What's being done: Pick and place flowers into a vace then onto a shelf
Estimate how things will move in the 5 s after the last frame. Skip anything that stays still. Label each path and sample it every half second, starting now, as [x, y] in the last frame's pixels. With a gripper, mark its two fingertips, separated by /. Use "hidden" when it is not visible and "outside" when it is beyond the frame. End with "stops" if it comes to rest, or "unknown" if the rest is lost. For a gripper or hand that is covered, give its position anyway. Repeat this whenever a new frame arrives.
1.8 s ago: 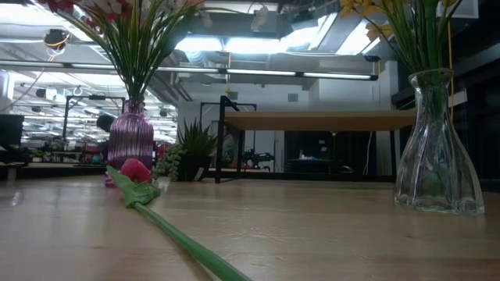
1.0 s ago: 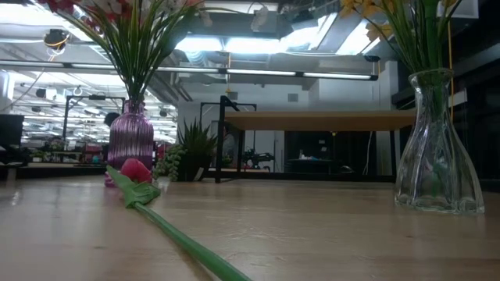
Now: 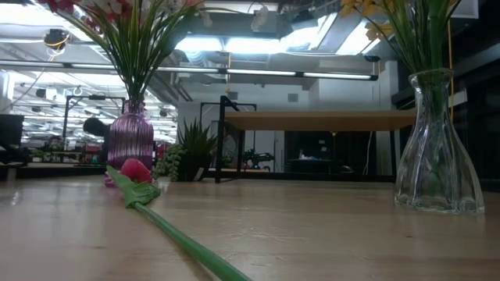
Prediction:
long-stemmed flower with thick green stalk: hidden hidden hidden [487, 23] [455, 18] [445, 28] [441, 40] [439, 53] [442, 58] [444, 63] [444, 66]
robot's right gripper: outside outside outside outside outside outside [442, 7]/[442, 7] [438, 37]/[438, 37] [439, 50]/[437, 52] [447, 43]/[444, 48] [477, 8]/[461, 27]

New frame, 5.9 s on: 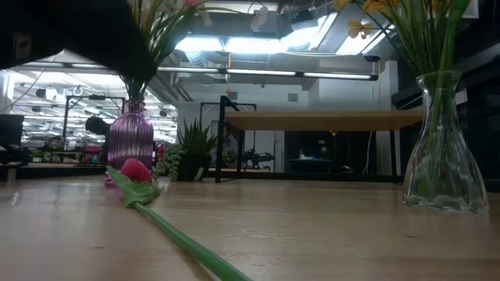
pink tulip with green stem: [160, 212] [160, 212] [160, 212] [160, 213] [161, 214] [155, 215] [131, 208] [131, 175] [170, 121] [184, 89] hidden
robot's left gripper: [155, 76]/[155, 76] [93, 131]/[94, 131] [133, 132]/[146, 129] [120, 158]/[155, 151] [112, 193]/[149, 187] [99, 205]/[134, 202] [98, 205]/[108, 205] [143, 186]/[143, 186] [176, 110]/[176, 110] [208, 43]/[208, 42] outside
robot's right gripper: outside [491, 83]/[490, 83] [483, 96]/[482, 97] [477, 115]/[476, 115] [476, 117]/[475, 117] [475, 116]/[474, 116] [475, 116]/[474, 116] [475, 116]/[474, 116] [472, 115]/[471, 115] [476, 112]/[475, 112] [475, 104]/[474, 104]

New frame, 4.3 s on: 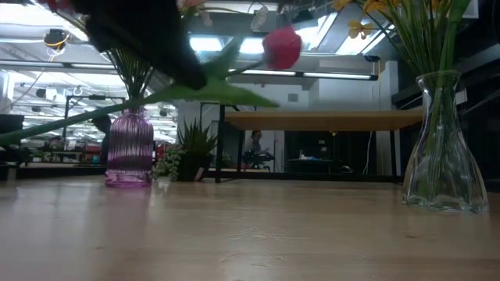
pink tulip with green stem: [184, 89] hidden hidden hidden [87, 12] [87, 2] [77, 3] [94, 2] [105, 8] [112, 8] [114, 8]
robot's left gripper: [203, 85]/[203, 85] outside outside outside outside outside outside outside outside outside outside
robot's right gripper: [474, 113]/[473, 114] [478, 110]/[477, 111] [478, 100]/[477, 100] [466, 100]/[465, 100] [449, 104]/[449, 104] [449, 105]/[449, 106] [453, 106]/[452, 106] [460, 88]/[459, 89] [458, 84]/[457, 85] [442, 87]/[441, 88] [439, 89]/[438, 90]

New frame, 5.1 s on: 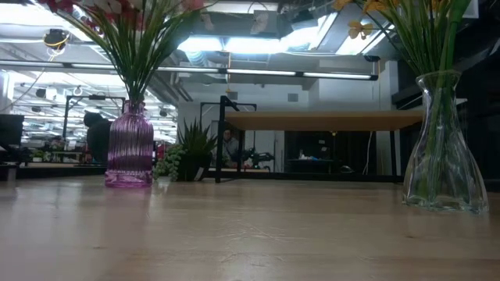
pink tulip with green stem: [114, 8] [118, 13] [119, 13] [119, 11] [119, 10] [122, 11] [124, 17] [127, 20] [128, 20] [127, 19] [123, 19]

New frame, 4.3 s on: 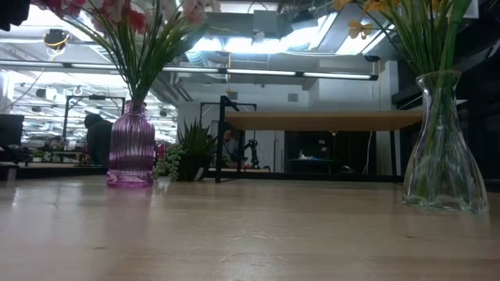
pink tulip with green stem: [128, 19] [124, 19] [121, 20] [117, 20] [111, 20] [107, 19] [105, 18] [104, 15] [104, 14] [105, 20] [107, 25]
purple ribbed vase with red and white flowers: [132, 144] [128, 143] [124, 143] [120, 143] [110, 142] [103, 141] stops
robot's left gripper: outside outside [160, 3]/[160, 3] [147, 13]/[147, 13] [142, 17]/[142, 17] [134, 18]/[134, 18] [128, 13]/[131, 12] outside outside [123, 4]/[126, 2] outside

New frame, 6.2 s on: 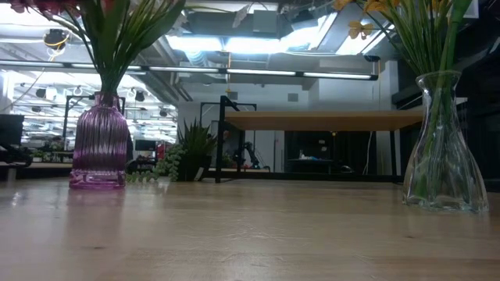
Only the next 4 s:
pink tulip with green stem: [107, 30] [105, 32] [103, 34] [101, 37] [101, 38] [100, 40] [102, 46] stops
robot's left gripper: outside outside [98, 3]/[95, 5] outside outside outside [107, 14]/[107, 16] [109, 14]/[109, 14] [109, 8]/[109, 8]

